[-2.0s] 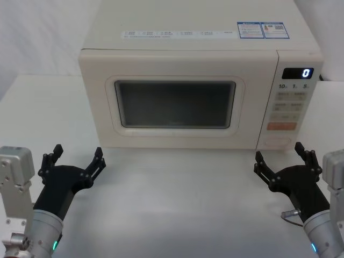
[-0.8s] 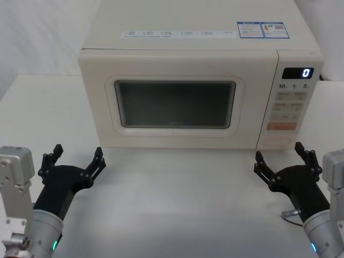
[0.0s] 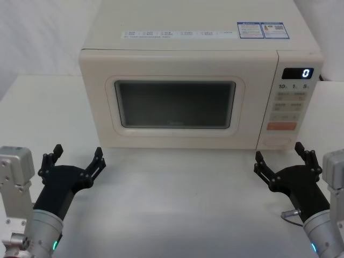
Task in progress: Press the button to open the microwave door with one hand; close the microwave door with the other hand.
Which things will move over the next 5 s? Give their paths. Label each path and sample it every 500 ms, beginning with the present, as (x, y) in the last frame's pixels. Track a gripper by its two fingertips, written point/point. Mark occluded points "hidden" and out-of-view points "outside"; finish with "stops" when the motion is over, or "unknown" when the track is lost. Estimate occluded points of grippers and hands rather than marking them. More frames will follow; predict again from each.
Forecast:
robot's right gripper: (261, 149)/(298, 141) (266, 147)/(292, 142) (276, 146)/(284, 145) (280, 147)/(281, 147) (280, 147)/(281, 147) (280, 147)/(281, 147) (281, 148)/(282, 147) (279, 155)/(280, 155) (273, 159)/(274, 159) (269, 151)/(270, 150) (271, 145)/(272, 145)

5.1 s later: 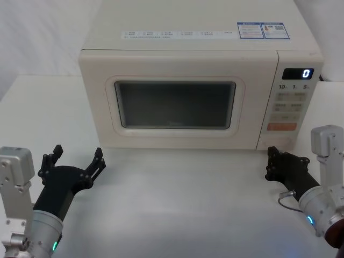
cream microwave door: (178, 99) (178, 99) (178, 99) (178, 99) (178, 99) (178, 99) (166, 119) (146, 152) (103, 155) stops
robot's right gripper: (272, 145)/(273, 145) (277, 143)/(278, 143) (277, 140)/(278, 140) (277, 139)/(277, 139) (278, 138)/(279, 137) (278, 136)/(279, 136) (278, 130)/(279, 130) (277, 129)/(278, 129) (277, 135)/(278, 135) (278, 143)/(279, 143) (278, 147)/(279, 147)

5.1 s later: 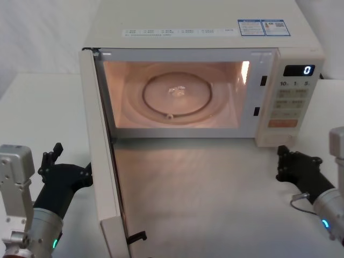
robot's left gripper: (61, 146)/(97, 148) (61, 146)/(97, 148) (61, 146)/(97, 148) (61, 146)/(97, 148) (61, 146)/(97, 148) (61, 146)/(97, 148) (61, 146)/(97, 148) (61, 146)/(97, 148) (61, 146)/(97, 148) (68, 146)/(91, 147) (75, 148)/(81, 148)
robot's right gripper: (283, 145)/(284, 145) (315, 127)/(316, 127) (321, 119)/(322, 119) (315, 123)/(316, 123) (310, 122)/(320, 120) (302, 123)/(327, 117) (299, 125)/(331, 116) stops

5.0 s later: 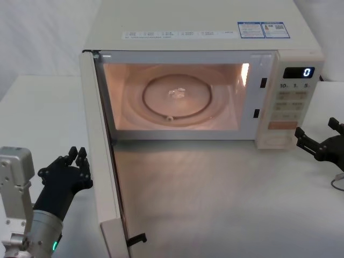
cream microwave door: (104, 155) (104, 155) (104, 155) (104, 155) (115, 155) (132, 153) (149, 152) (161, 139) (173, 126) (181, 117) (181, 112)
robot's left gripper: (75, 148)/(81, 148) (77, 149)/(78, 149) (80, 149)/(81, 149) (69, 145)/(70, 145) (71, 147)/(72, 147) (104, 143)/(105, 144) (140, 132)/(141, 133) (176, 112)/(177, 112) (205, 100)/(206, 101) (235, 97)/(236, 97) (258, 99)/(259, 100)

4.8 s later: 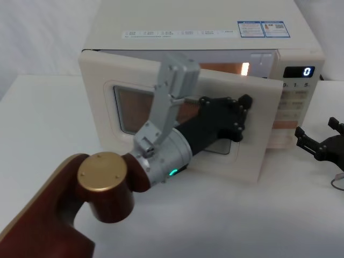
cream microwave door: (181, 114) (181, 109) (181, 103) (180, 100) stops
robot's left gripper: (250, 98)/(251, 99) (262, 95)/(263, 95) (257, 78)/(258, 79) (263, 76)/(264, 76) (258, 72)/(259, 73) (254, 68)/(255, 69) (263, 73)/(264, 74) (236, 104)/(237, 105) (165, 114)/(166, 115) (94, 110)/(95, 110) (62, 123)/(63, 123)

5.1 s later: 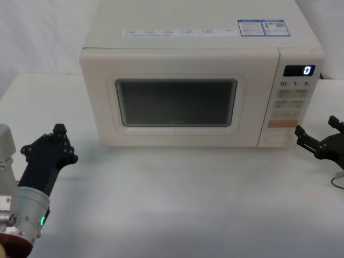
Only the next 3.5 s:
robot's left gripper: (60, 128)/(61, 128) (56, 134)/(57, 134) (57, 137)/(58, 137) (55, 136)/(60, 135) (48, 134)/(69, 133) (41, 135)/(76, 133) stops

